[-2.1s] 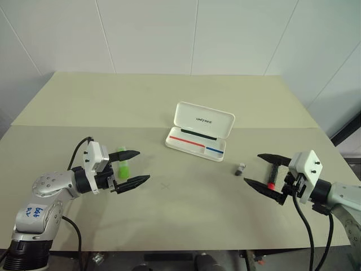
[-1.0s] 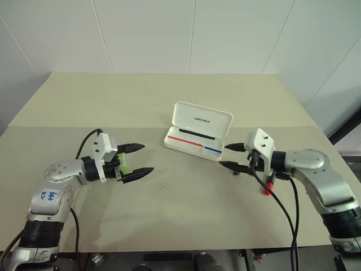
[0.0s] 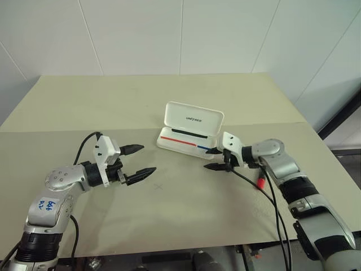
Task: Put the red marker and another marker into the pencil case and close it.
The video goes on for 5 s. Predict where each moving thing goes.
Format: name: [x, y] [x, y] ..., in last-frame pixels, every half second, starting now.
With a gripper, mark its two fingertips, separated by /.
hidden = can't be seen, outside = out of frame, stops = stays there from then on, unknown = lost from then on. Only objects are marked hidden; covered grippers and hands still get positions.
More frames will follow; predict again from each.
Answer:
white pencil case: [190, 130] [191, 132] [192, 132] [186, 147] [190, 162] [182, 173] [183, 174] [183, 176] [183, 176] [187, 176] [188, 176]
red-capped black marker: [262, 173] [262, 173] [263, 174] [267, 177] [267, 177] [267, 177] [267, 177] [267, 177] [267, 177] [273, 180] [276, 181]
small gray and black eraser: [231, 166] [231, 166] [231, 166] hidden [235, 169] [235, 169] [235, 169] [235, 169] [235, 169] [241, 171] [241, 171]
left gripper: [144, 147]/[157, 168] [145, 146]/[158, 168] [144, 146]/[156, 167] [129, 149]/[141, 172] [128, 153]/[139, 175] [131, 153]/[142, 176] [133, 152]/[144, 176] [134, 152]/[145, 175] [136, 153]/[147, 176] [137, 151]/[149, 175] [151, 149]/[161, 174]
right gripper: [205, 152]/[203, 166] [204, 153]/[202, 161] [203, 157]/[202, 161] [202, 174]/[200, 180] [207, 191]/[205, 196] [205, 203]/[204, 208] [205, 201]/[205, 206] [201, 196]/[204, 211] [200, 195]/[204, 212] [207, 165]/[205, 194] [253, 152]/[240, 170]

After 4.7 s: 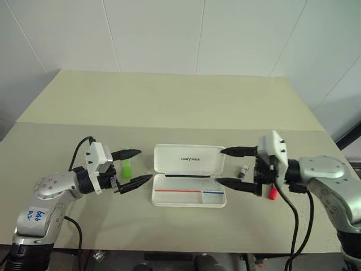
red-capped black marker: [276, 181] [276, 181] [275, 181] [274, 181] [272, 177] [266, 159] [259, 141] [235, 121] [216, 142] [205, 173] [196, 183]
left gripper: [142, 151]/[153, 175] [160, 147]/[168, 173] [159, 145]/[167, 172] [159, 143]/[166, 170] [158, 142]/[165, 170] [155, 142]/[164, 169] [152, 142]/[162, 168] [143, 143]/[154, 168] [132, 147]/[142, 172] [125, 153]/[134, 178] [125, 158]/[133, 182]
right gripper: [219, 151]/[215, 180] [283, 152]/[261, 161] [281, 160]/[262, 167] [279, 168]/[262, 172] [275, 169]/[261, 171] [268, 153]/[257, 155] [261, 136]/[252, 139] [234, 115]/[227, 119] [212, 135]/[208, 143] [199, 167]/[198, 177] [189, 178]/[190, 188]

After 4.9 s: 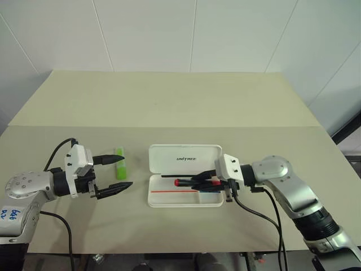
red-capped black marker: [197, 183] [189, 181] [183, 180] [183, 181] [184, 182] [184, 183] [186, 184] stops
green highlighter: [121, 163] [121, 163] [121, 163] [121, 163] [122, 163] [122, 163] [124, 162] [126, 162] [130, 161] [128, 154] [133, 134]
left gripper: [125, 158]/[133, 182] [126, 158]/[135, 182] [126, 158]/[136, 182] [120, 158]/[134, 178] [113, 158]/[131, 173] [102, 160]/[126, 169] [107, 162]/[131, 168] [112, 164]/[136, 167] [120, 164]/[138, 166] [120, 159]/[132, 160] [124, 139]/[135, 143]
right gripper: [191, 178]/[191, 188] [183, 177]/[183, 186] [177, 175]/[177, 185] [195, 163]/[191, 179] [212, 151]/[206, 173] [226, 142]/[218, 169] [225, 142]/[217, 169] [224, 143]/[216, 169] [222, 147]/[217, 176] [223, 148]/[218, 176] [231, 142]/[223, 169]

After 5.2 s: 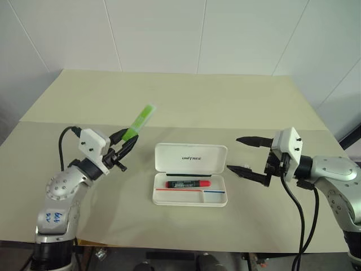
green highlighter: [139, 123] [169, 159] [181, 187] [182, 194] [180, 196] stops
small gray and black eraser: [243, 171] [243, 171] [243, 171] [243, 171] [243, 171] [243, 171] [243, 171] [243, 171] [243, 171] [253, 164] [269, 148]
left gripper: [129, 129]/[139, 135] [157, 157]/[160, 169] [171, 179]/[171, 193] [172, 186]/[172, 199] [172, 185]/[171, 200] [172, 182]/[170, 206] [171, 177]/[168, 208] [168, 158]/[168, 187] [168, 155]/[170, 185] stops
right gripper: [236, 139]/[226, 166] [256, 138]/[242, 163] [262, 143]/[245, 167] [265, 147]/[246, 170] [265, 146]/[246, 169] [263, 146]/[244, 167] [266, 156]/[243, 167] [253, 166]/[228, 170] [252, 168]/[231, 169] [260, 161]/[246, 163] [272, 147]/[265, 149]

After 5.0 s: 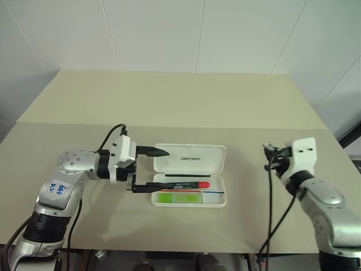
white pencil case: [190, 175] [190, 175] [190, 175] [190, 175] [190, 175] [190, 175] [190, 175] [190, 175] [190, 175] [190, 178] [190, 186]
small gray and black eraser: [269, 148] [249, 165] [221, 189] [216, 193] [213, 198] stops
left gripper: [170, 154]/[172, 185] [168, 160]/[169, 190] [159, 165]/[158, 196] [156, 165]/[156, 195] [156, 164]/[156, 195] [155, 163]/[156, 193] [144, 155]/[146, 172] [144, 153]/[144, 158] [148, 138]/[149, 139] [160, 146]/[160, 148] [162, 170]/[161, 171]
right gripper: [272, 147]/[265, 149] [250, 161]/[245, 168] [221, 185]/[219, 194] [215, 189]/[215, 197] [211, 189]/[211, 205] [217, 175]/[217, 203] [231, 162]/[228, 194] [239, 158]/[233, 187] [242, 156]/[235, 184] [242, 157]/[234, 184] [241, 159]/[233, 187]

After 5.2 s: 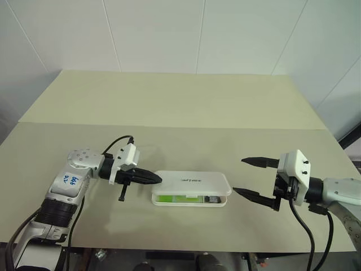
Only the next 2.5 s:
left gripper: [162, 180]/[161, 181] [166, 185]/[166, 187] [169, 187]/[169, 189] [167, 172]/[167, 176] [154, 148]/[157, 161] [150, 143]/[155, 166]
right gripper: [241, 160]/[232, 188] [239, 160]/[229, 188] [238, 159]/[226, 186] [237, 161]/[225, 186] [243, 156]/[233, 182] [249, 152]/[239, 178]

